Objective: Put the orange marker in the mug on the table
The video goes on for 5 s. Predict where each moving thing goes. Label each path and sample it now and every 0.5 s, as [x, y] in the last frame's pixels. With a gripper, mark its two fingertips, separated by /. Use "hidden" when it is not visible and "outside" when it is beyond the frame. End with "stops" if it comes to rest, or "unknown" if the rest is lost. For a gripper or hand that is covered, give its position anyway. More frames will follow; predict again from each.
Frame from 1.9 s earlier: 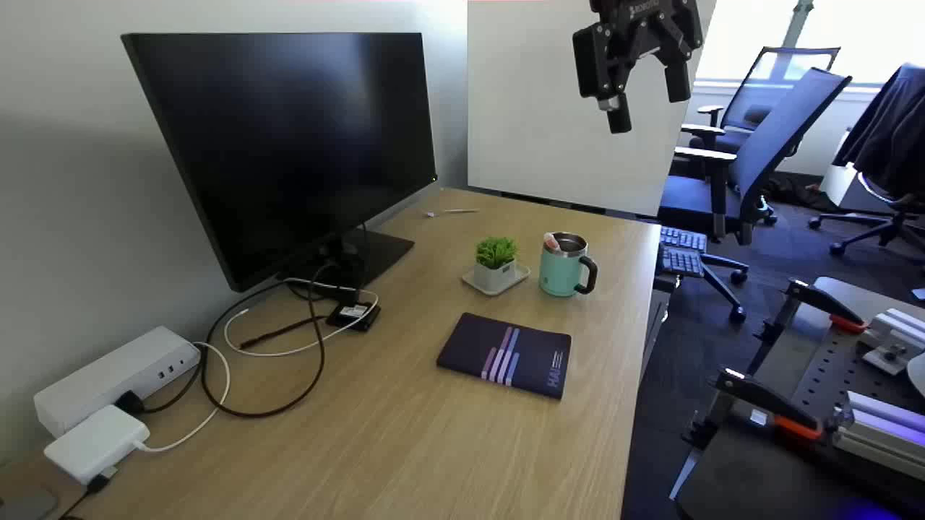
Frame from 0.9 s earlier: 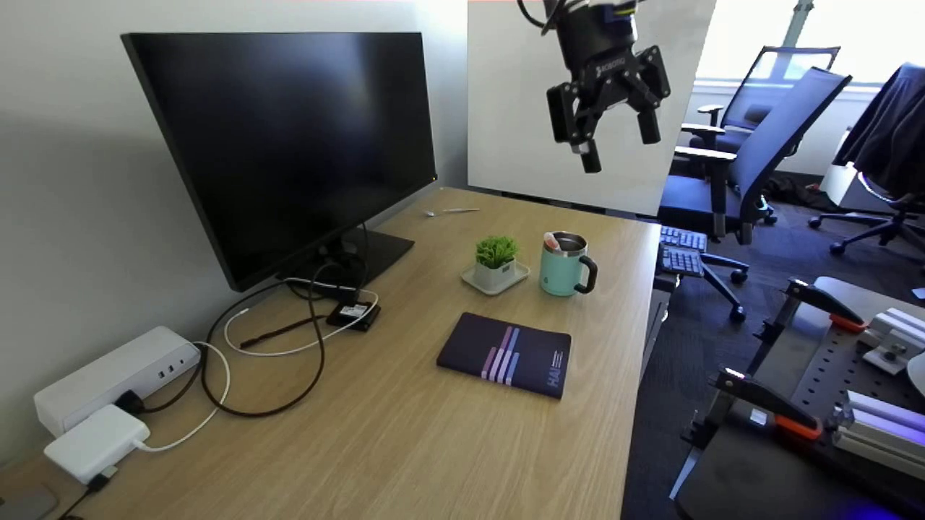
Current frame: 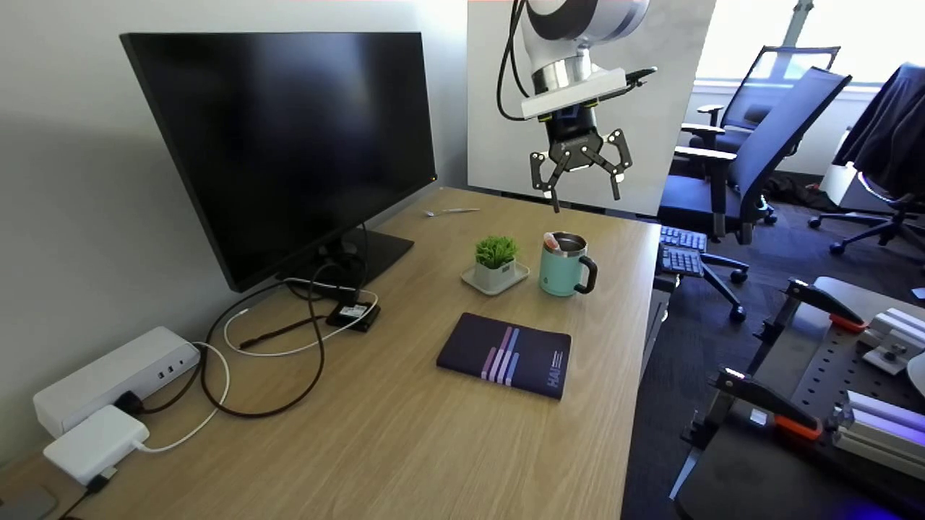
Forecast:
gripper: [614, 200]/[561, 212] [614, 209]/[565, 216] [610, 224]/[567, 224] [604, 218]/[566, 214] [599, 227]/[565, 219] [590, 235]/[561, 222] [586, 232]/[559, 217] [587, 232]/[559, 217] [587, 232]/[559, 218] [585, 238]/[562, 222] [570, 231]/[555, 214]

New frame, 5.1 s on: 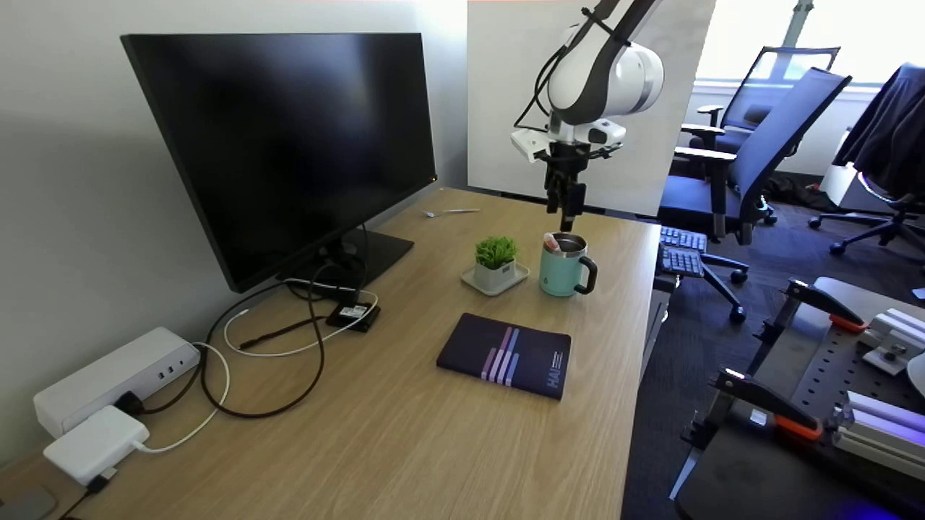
orange marker: [561, 259] [561, 259] [561, 259] [561, 259] [561, 259] [561, 259] [561, 259] [559, 260] [554, 263] [551, 257] [545, 239]
gripper: [567, 229]/[552, 212] [551, 226]/[543, 214] [561, 238]/[552, 225] [564, 241]/[556, 230] [562, 238]/[556, 229] [563, 239]/[558, 231] [563, 245]/[558, 237] [559, 257]/[555, 250] [554, 262]/[552, 257] [550, 256]/[548, 252] [542, 234]/[540, 230]

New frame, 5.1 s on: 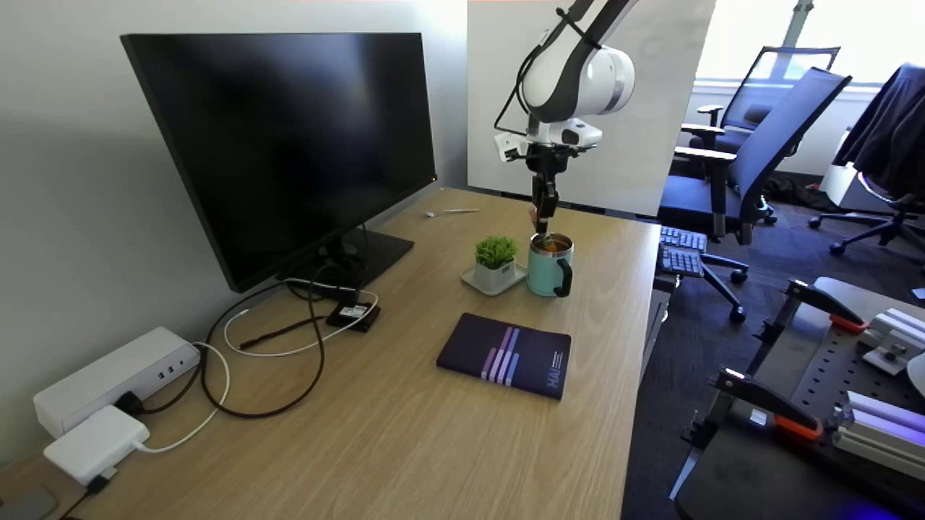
orange marker: [543, 234] [538, 213] [526, 196] [506, 194] [486, 192] [490, 203] [490, 222] [497, 236] [511, 244] [516, 254] [520, 273]
gripper: [542, 231]/[540, 226] [539, 213]/[535, 208] [529, 196]/[522, 192] [513, 194]/[504, 190] [494, 194]/[482, 190] [497, 208]/[484, 205] [497, 226]/[484, 226] [504, 233]/[492, 233] [517, 240]/[505, 241] [521, 251]/[509, 253] [523, 274]/[511, 276]

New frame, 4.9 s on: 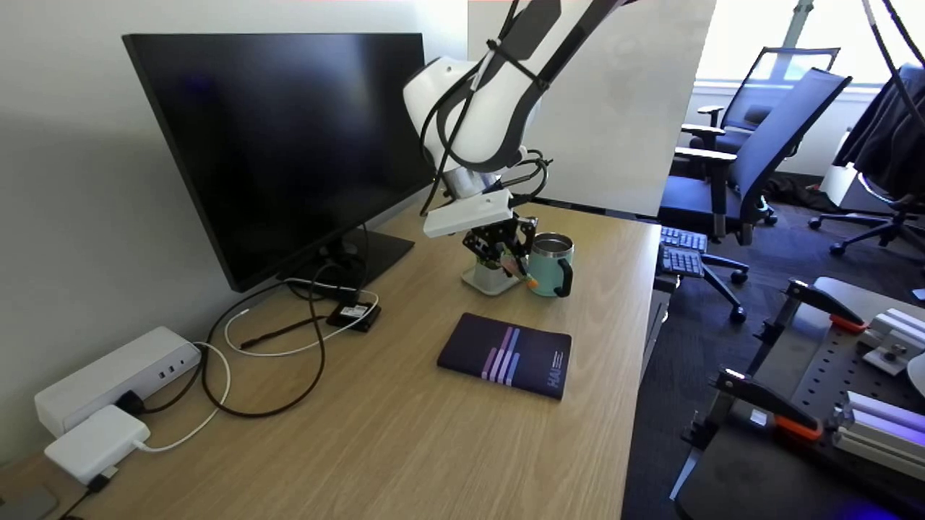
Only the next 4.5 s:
orange marker: [520, 270] [519, 279] [523, 290] [530, 300] [530, 303] [530, 320] [515, 308] [500, 296] stops
gripper: [524, 270]/[512, 272] [522, 280]/[511, 282] [527, 291]/[515, 293] [533, 301]/[522, 303] [535, 304]/[524, 305] [540, 300]/[510, 303] [521, 273]/[480, 275] [515, 244]/[469, 246] [515, 246]/[469, 246] [526, 245]/[481, 244]

